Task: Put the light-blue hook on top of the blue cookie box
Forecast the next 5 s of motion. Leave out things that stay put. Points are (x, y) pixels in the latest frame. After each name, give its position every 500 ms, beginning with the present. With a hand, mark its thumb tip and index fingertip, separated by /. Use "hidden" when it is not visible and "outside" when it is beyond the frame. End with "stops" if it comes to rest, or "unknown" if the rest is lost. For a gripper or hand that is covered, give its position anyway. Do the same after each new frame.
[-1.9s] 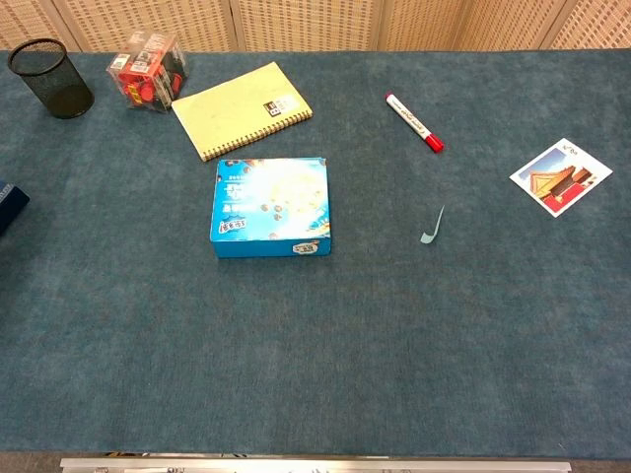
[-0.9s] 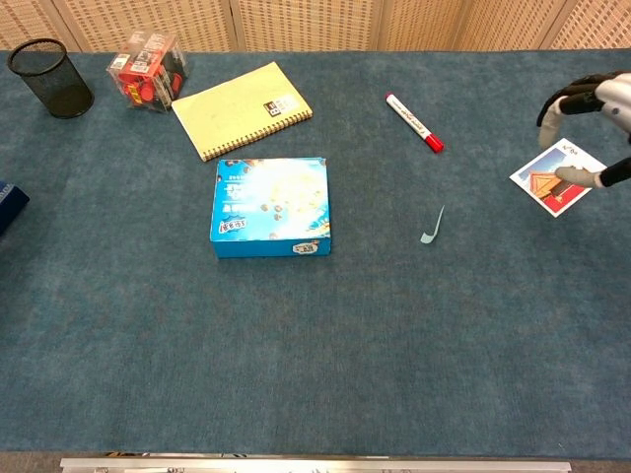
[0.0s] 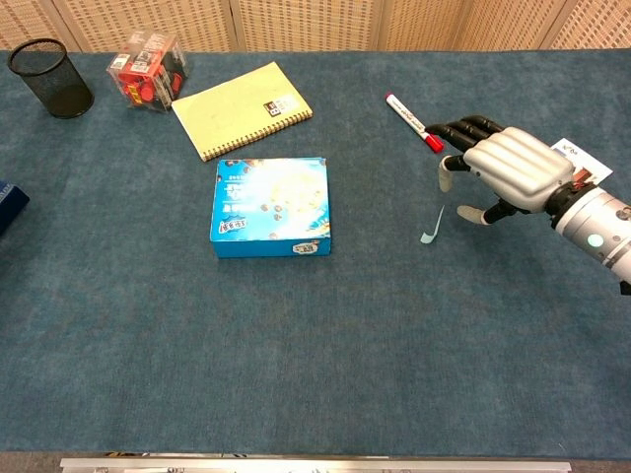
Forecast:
light-blue hook: (433, 229) (433, 229) (433, 229) (433, 229) (433, 229) (431, 224) (424, 191) (385, 156) (328, 166) (295, 170) (267, 176)
right robot hand: (458, 210)/(445, 190) (443, 221)/(429, 207) (440, 223)/(427, 211) (443, 225)/(433, 215) (443, 221)/(438, 216) (443, 217)/(440, 214) (437, 185)/(434, 182) (398, 146)/(394, 143) (339, 155)/(335, 152) (307, 161)/(303, 158) (278, 168)/(274, 164)

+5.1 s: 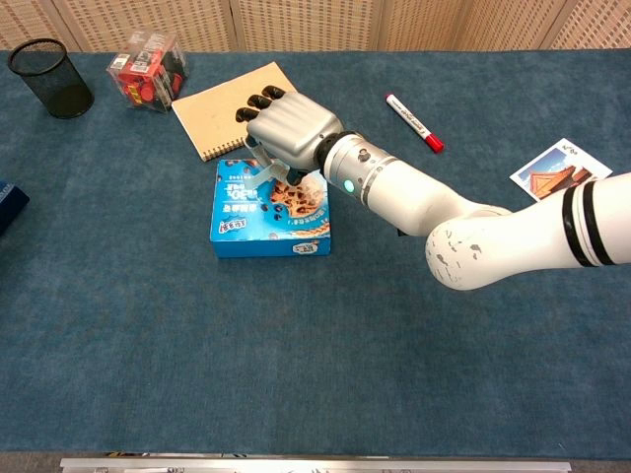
light-blue hook: (261, 177) (263, 182) (266, 183) (272, 189) (279, 196) stops
left robot hand: outside outside outside outside outside outside outside outside (70, 169)/(119, 130) (148, 178)/(203, 153) (193, 192)/(247, 173)
right robot hand: (272, 169)/(268, 166) (274, 173)/(269, 170) (277, 178)/(269, 173) (284, 185)/(268, 172) (294, 197)/(268, 174) (300, 200)/(270, 173) (318, 184)/(284, 145) (380, 117)/(355, 76) (435, 89)/(413, 60) (450, 101)/(428, 85) (462, 115)/(441, 99)

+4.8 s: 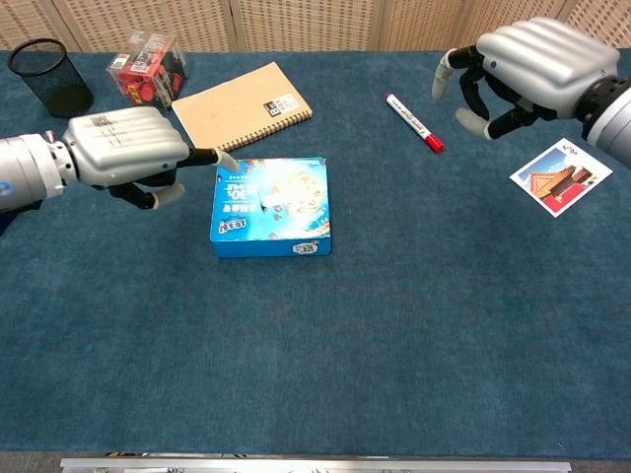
light-blue hook: (281, 198) (281, 198) (281, 198) (279, 198) (273, 196) (260, 196) (260, 196) (258, 196) (256, 197) stops
left robot hand: (182, 188)/(238, 169) (210, 197)/(262, 180) (226, 204)/(276, 190) (220, 209)/(269, 196) (212, 213)/(261, 201) (209, 217)/(259, 205) (207, 215)/(255, 200) (204, 219)/(254, 206) (203, 214)/(252, 199) stops
right robot hand: (457, 113)/(437, 98) (469, 116)/(448, 101) (478, 118)/(457, 103) (482, 116)/(462, 101) (484, 113)/(464, 97) (486, 112)/(467, 97) (486, 111)/(467, 95) (488, 110)/(468, 95) stops

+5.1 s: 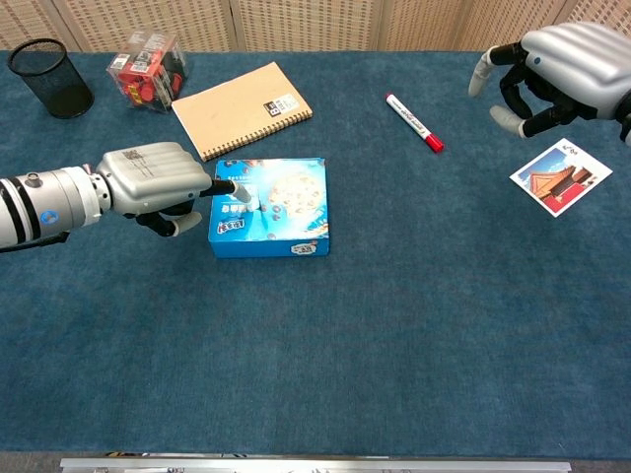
light-blue hook: (251, 198) (251, 198) (251, 198) (265, 195) (264, 196) stops
left robot hand: (200, 216)/(249, 201) (201, 223)/(251, 209) (208, 218)/(257, 205) (211, 218)/(260, 205) (207, 220)/(257, 206) (196, 221)/(246, 206) (203, 222)/(252, 208) (201, 221)/(249, 206) (198, 222)/(247, 208) (188, 218)/(237, 203) (145, 179)/(187, 145)
right robot hand: (492, 110)/(472, 96) (494, 109)/(475, 95) (498, 108)/(478, 94) (502, 107)/(483, 92) (503, 106)/(484, 91) (497, 106)/(478, 93) (501, 106)/(481, 92) (501, 106)/(482, 92) (502, 104)/(483, 91) (503, 103)/(484, 88) (547, 88)/(529, 63)

